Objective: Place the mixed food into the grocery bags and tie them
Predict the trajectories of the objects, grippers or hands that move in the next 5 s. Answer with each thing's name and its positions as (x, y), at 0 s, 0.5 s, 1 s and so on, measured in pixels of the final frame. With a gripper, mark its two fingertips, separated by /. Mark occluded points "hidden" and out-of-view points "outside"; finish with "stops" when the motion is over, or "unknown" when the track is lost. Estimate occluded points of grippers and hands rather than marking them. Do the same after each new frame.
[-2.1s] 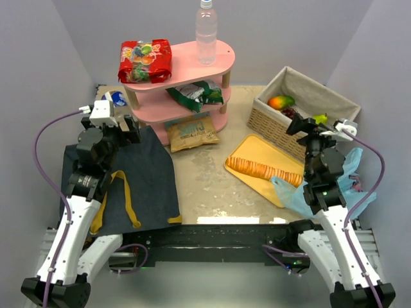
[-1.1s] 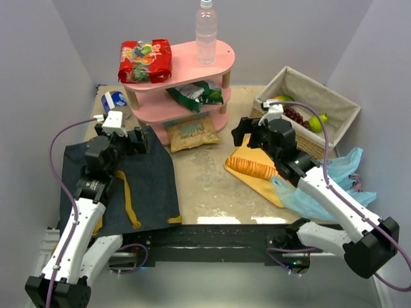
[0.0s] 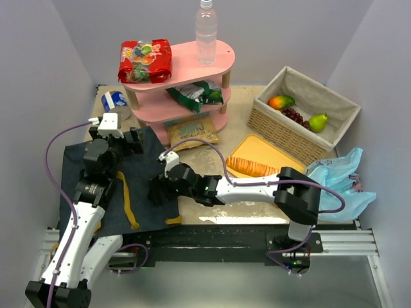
navy tote bag with yellow handles: (119, 185) (119, 186) (119, 186) (119, 186) (118, 182) (121, 178) (122, 177) (122, 175) (123, 172) (123, 168) (123, 166)
robot's left gripper: (115, 132)/(141, 132) (117, 132)/(142, 133) (123, 133)/(148, 135) (124, 132)/(148, 135) (125, 129)/(149, 133) (143, 123)/(164, 134) (158, 120)/(173, 140) (157, 125)/(173, 146) (151, 129)/(170, 149) (159, 136)/(159, 137) (152, 126)/(153, 127)
robot's right gripper: (149, 196)/(167, 185) (160, 194)/(161, 194) (159, 205)/(169, 190) (159, 233)/(167, 212) (163, 211)/(164, 209) (178, 182)/(178, 181) (187, 161)/(187, 160) (185, 141)/(185, 141) (182, 134)/(182, 134) (174, 134)/(185, 128) (175, 156)/(193, 145)

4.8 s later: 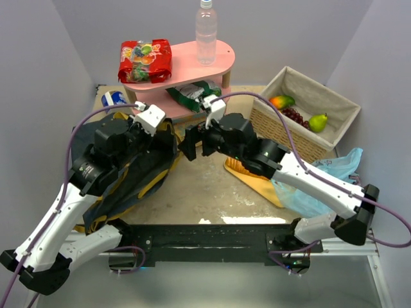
navy tote bag with yellow handles: (123, 167) (122, 164) (120, 164) (131, 162) (160, 166) (176, 167) (178, 166) (177, 167) (177, 167) (178, 168) (179, 171)
red candy packet: (145, 61) (145, 61) (145, 61) (145, 61) (145, 61) (145, 61) (145, 61) (145, 61) (147, 62) (156, 75) (189, 104)
robot's left gripper: (152, 128)/(153, 128) (152, 124)/(153, 125) (151, 121)/(152, 121) (158, 114)/(159, 115) (186, 123)/(186, 124) (164, 85)/(185, 105) (101, 43)/(133, 49) (106, 55)/(134, 56) (128, 62)/(136, 61) (138, 64)/(138, 64) (176, 92)/(176, 92)
robot's right gripper: (179, 145)/(199, 134) (152, 179)/(170, 169) (146, 175)/(146, 175) (141, 163)/(141, 163) (188, 152)/(188, 152) (209, 160)/(210, 160) (213, 160)/(213, 160) (215, 160)/(215, 160) (215, 161)/(215, 161) (217, 160)/(217, 160) (220, 158)/(221, 158)

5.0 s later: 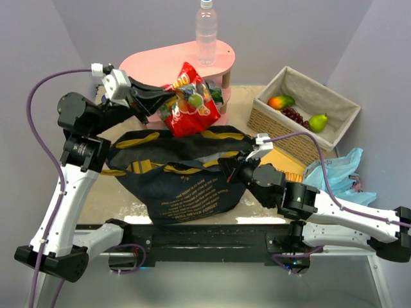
navy tote bag with yellow handles: (179, 171) (183, 169) (186, 167) (191, 166) (209, 164) stops
clear water bottle: (206, 34) (206, 34) (206, 34) (206, 34) (206, 34) (206, 34) (207, 35) (209, 39) (215, 51) (215, 82) (224, 123)
robot's left gripper: (174, 89)/(174, 89) (182, 114)/(182, 114) (178, 109)/(188, 134) (157, 92)/(177, 113) (166, 60)/(186, 73) (186, 43)/(204, 57) (197, 38)/(214, 53) (209, 42)/(216, 49) (214, 54)/(221, 65) (214, 80)/(219, 96) (221, 127)/(224, 140)
robot's right gripper: (220, 158)/(221, 158) (220, 158)/(220, 158) (223, 159)/(223, 159) (231, 157)/(231, 157) (249, 155)/(249, 155) (242, 155)/(243, 155) stops

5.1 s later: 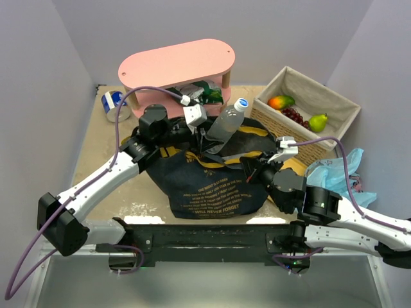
navy tote bag with yellow handles: (207, 164) (209, 164) (209, 164) (214, 164) (222, 164) (226, 164) (225, 164) (225, 164) (226, 163) (231, 166) (232, 167)
brown chips bag: hidden (191, 132) (191, 132) (191, 132) hidden hidden hidden hidden hidden (113, 114) (132, 93)
robot's left gripper: (220, 127)/(224, 140) (213, 114)/(222, 139) (178, 92)/(199, 114) (123, 98)/(150, 101) (135, 132)/(155, 129) (162, 145)/(174, 140) (174, 147)/(183, 143) (182, 147)/(182, 147) (165, 136)/(165, 136) (142, 124)/(142, 124) (125, 76)/(125, 76)
robot's right gripper: (242, 156)/(242, 156) (243, 156)/(244, 156) (245, 156)/(245, 156) (271, 148)/(272, 148) (286, 151)/(286, 151) (279, 148)/(279, 148) (280, 147)/(281, 148) (280, 147)/(281, 147) (280, 146)/(281, 146) (262, 140)/(289, 139) (209, 119)/(238, 97)

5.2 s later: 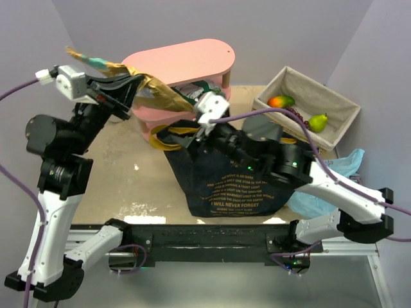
brown chips bag: (140, 85) (153, 82) (164, 78) (216, 62) (250, 64) (246, 81) (237, 93) (228, 107) (226, 117) (221, 125) (218, 123)
robot's left gripper: (141, 72)/(141, 72) (161, 74)/(161, 74) (166, 80)/(166, 80) (173, 85)/(187, 117) (202, 116)/(209, 138) (197, 128)/(204, 152) (199, 136)/(205, 154) (200, 152)/(200, 152) (198, 160)/(198, 160) (196, 161)/(196, 161) (194, 162)/(194, 162)
robot's right gripper: (174, 134)/(196, 106) (166, 113)/(189, 82) (163, 99)/(170, 87) (224, 65)/(229, 62) (251, 77)/(255, 74) (254, 97)/(258, 93) (243, 106)/(247, 102) (238, 122)/(241, 118) (240, 131)/(241, 126) (233, 139)/(235, 134) (231, 123)/(233, 119)

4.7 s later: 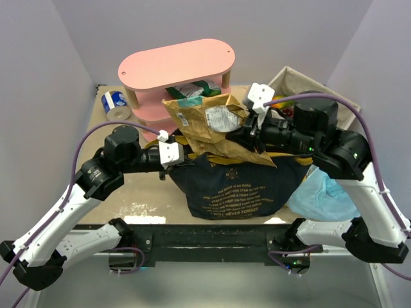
navy tote bag with yellow handles: (232, 171) (231, 169) (230, 166) (227, 166) (224, 170) (218, 174) (216, 170) (215, 169) (212, 168) (197, 164) (171, 163)
brown chips bag: (216, 127) (220, 119) (230, 121) (209, 116) (210, 122) (206, 136) hidden hidden hidden hidden hidden
robot's left gripper: (195, 162)/(195, 162) (191, 161)/(191, 161) (190, 154)/(190, 154) (191, 157)/(191, 157) (185, 151)/(185, 151) (168, 146)/(168, 146) (168, 145)/(168, 145) (167, 143)/(167, 143) (164, 139)/(164, 139) (150, 130)/(150, 130) (115, 131)/(115, 131)
robot's right gripper: (228, 133)/(230, 129) (237, 121)/(239, 117) (251, 121)/(254, 118) (232, 109)/(233, 105) (232, 120)/(233, 115) (232, 135)/(233, 131) (236, 153)/(243, 129) (248, 121)/(270, 92) (225, 132)/(239, 108) (217, 126)/(217, 124) (170, 139)/(176, 128)

